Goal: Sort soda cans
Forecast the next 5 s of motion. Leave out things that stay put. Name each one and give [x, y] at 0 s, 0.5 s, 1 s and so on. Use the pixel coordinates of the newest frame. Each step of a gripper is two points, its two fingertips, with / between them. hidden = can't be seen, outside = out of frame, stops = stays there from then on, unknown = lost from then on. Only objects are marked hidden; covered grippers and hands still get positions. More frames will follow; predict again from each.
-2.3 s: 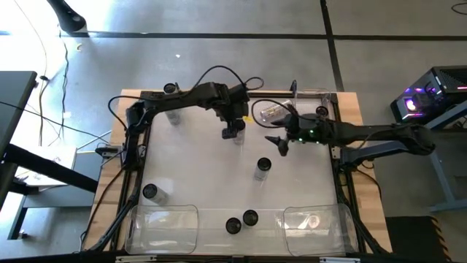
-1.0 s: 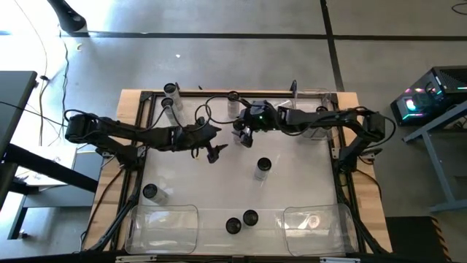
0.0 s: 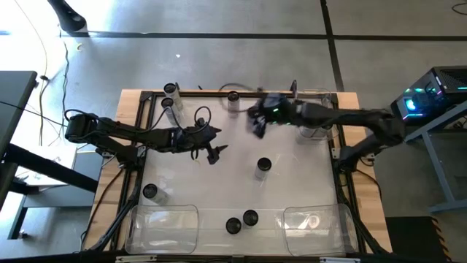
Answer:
slim silver can with black top: [253, 121] [302, 109] [308, 113] [309, 116] stops
robot's left gripper: [222, 131]/[228, 145] [223, 130]/[229, 145] [223, 130]/[230, 144] [223, 130]/[230, 144] [223, 130]/[230, 145] [223, 130]/[230, 144] [223, 129]/[230, 143] [222, 129]/[229, 143] [222, 131]/[229, 145] [221, 131]/[228, 145] [212, 129]/[220, 143]
robot's right gripper: [248, 118]/[253, 108] [301, 100]/[311, 94] [303, 109]/[312, 104] [302, 113]/[311, 108] [301, 115]/[315, 107] [291, 106]/[304, 97] [269, 115]/[276, 101] [274, 118]/[273, 102] [274, 119]/[272, 104] [271, 122]/[268, 110] [267, 123]/[265, 115]

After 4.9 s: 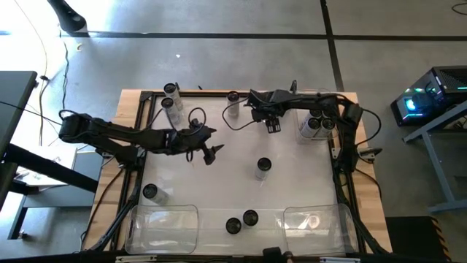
slim silver can with yellow label and black top: hidden [258, 132] [261, 133] [263, 135] [256, 138] [250, 140] [249, 138] [250, 137] [233, 135] [233, 139] [234, 142]
robot's left gripper: [217, 131]/[224, 145] [206, 127]/[215, 141] [206, 127]/[215, 142] [217, 137]/[225, 152] [221, 138]/[228, 152] [232, 137]/[238, 152] [241, 136]/[247, 149] [240, 138]/[245, 148] [224, 137]/[226, 148] [229, 142]/[229, 155] [229, 144]/[229, 157]
robot's right gripper: [269, 121]/[268, 112] [259, 135]/[256, 127] [247, 143]/[245, 135] [268, 132]/[267, 125] [250, 141]/[250, 134] [254, 129]/[256, 121] [268, 132]/[271, 125] [269, 142]/[271, 135] [266, 137]/[269, 131] [249, 140]/[248, 125] [238, 150]/[235, 132]

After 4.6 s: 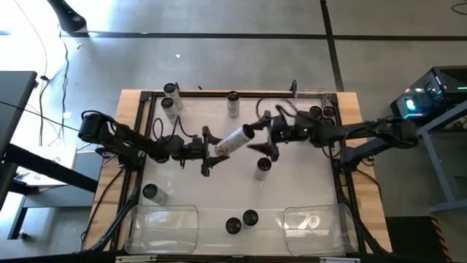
slim silver can with yellow label and black top: [234, 140] [234, 143] [257, 147] [294, 197] [299, 209] [296, 209] [295, 208] [294, 208] stops
clear plastic bin: [319, 230] [319, 230] [319, 230] [319, 230] [317, 226] [314, 222] stops
robot's left gripper: [229, 142]/[229, 155] [229, 144]/[229, 157] [228, 142]/[230, 157] [227, 147]/[229, 161] [226, 150]/[229, 165] [226, 150]/[229, 165] [226, 151]/[229, 165] [226, 152]/[229, 166] [226, 152]/[228, 166] [226, 154]/[228, 170] [223, 153]/[225, 169]
robot's right gripper: [246, 146]/[244, 129] [238, 149]/[235, 133] [250, 148]/[252, 135] [294, 199]/[298, 188] [285, 214]/[292, 203] [287, 207]/[295, 198] [288, 204]/[296, 196] [286, 206]/[299, 194] [289, 210]/[302, 197] [277, 215]/[288, 197] [241, 229]/[236, 208]

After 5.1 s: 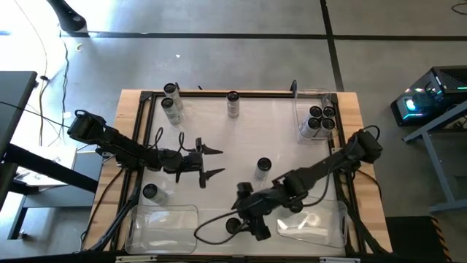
slim silver can with black top: [233, 226] [233, 226] [233, 225] [241, 220] [264, 214] [276, 219] [288, 225] stops
robot's left gripper: [223, 153]/[225, 169] [223, 153]/[225, 169] [223, 153]/[225, 169] [223, 153]/[225, 169] [222, 155]/[224, 170] [222, 155]/[224, 170] [222, 155]/[224, 170] [222, 155]/[224, 170] [222, 155]/[224, 170] [221, 144]/[226, 158] [226, 94]/[234, 106]
robot's right gripper: [240, 232]/[233, 211] [237, 237]/[228, 218] [236, 235]/[228, 219] [229, 230]/[223, 216] [284, 225]/[281, 207] [307, 232]/[309, 216] [287, 231]/[291, 217] [283, 230]/[288, 217] [285, 232]/[292, 215] [276, 216]/[281, 197] [275, 165]/[281, 148]

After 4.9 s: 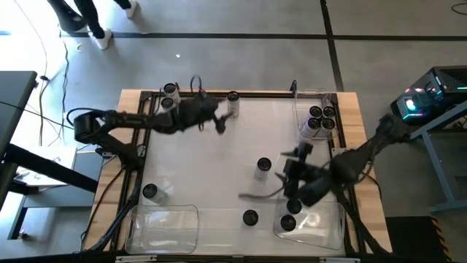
slim silver can with black top: [233, 104] [233, 104] [239, 120] [245, 135] [247, 142] [246, 142] [245, 142] [255, 141] [273, 138] [291, 136] [309, 185]
robot's left gripper: [227, 100]/[234, 112] [230, 89]/[237, 99] [233, 94]/[240, 104] [248, 116]/[249, 126] [251, 132]/[252, 147] [249, 131]/[249, 147] [240, 131]/[241, 148] [232, 124]/[235, 141] [223, 130]/[228, 146] [219, 139]/[225, 155] [220, 142]/[225, 158]
robot's right gripper: [275, 172]/[281, 155] [275, 159]/[280, 141] [269, 155]/[272, 138] [251, 144]/[254, 128] [246, 144]/[249, 130] [242, 143]/[245, 129] [242, 143]/[246, 128] [239, 145]/[241, 130] [238, 141]/[240, 130] [285, 130]/[294, 120] [304, 179]/[314, 170]

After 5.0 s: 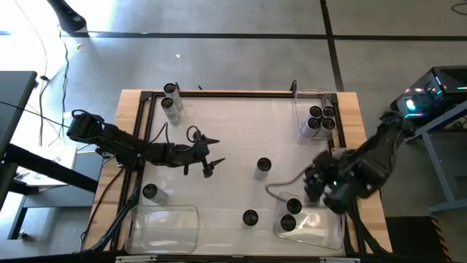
slim silver can with black top: [309, 185] [311, 213] [307, 212] [304, 211] [302, 210] stops
robot's left gripper: [220, 142]/[225, 158] [220, 141]/[226, 158] [222, 139]/[228, 155] [222, 139]/[228, 155] [222, 139]/[228, 156] [222, 140]/[229, 157] [197, 109]/[209, 125] [163, 84]/[178, 89] [167, 84]/[181, 89] [163, 82]/[178, 87] [165, 87]/[179, 91]
robot's right gripper: [304, 179]/[314, 170] [308, 211]/[316, 201] [302, 210]/[309, 199] [297, 210]/[304, 199] [295, 209]/[306, 195] [296, 218]/[307, 200] [279, 202]/[290, 182] [275, 199]/[287, 179] stops

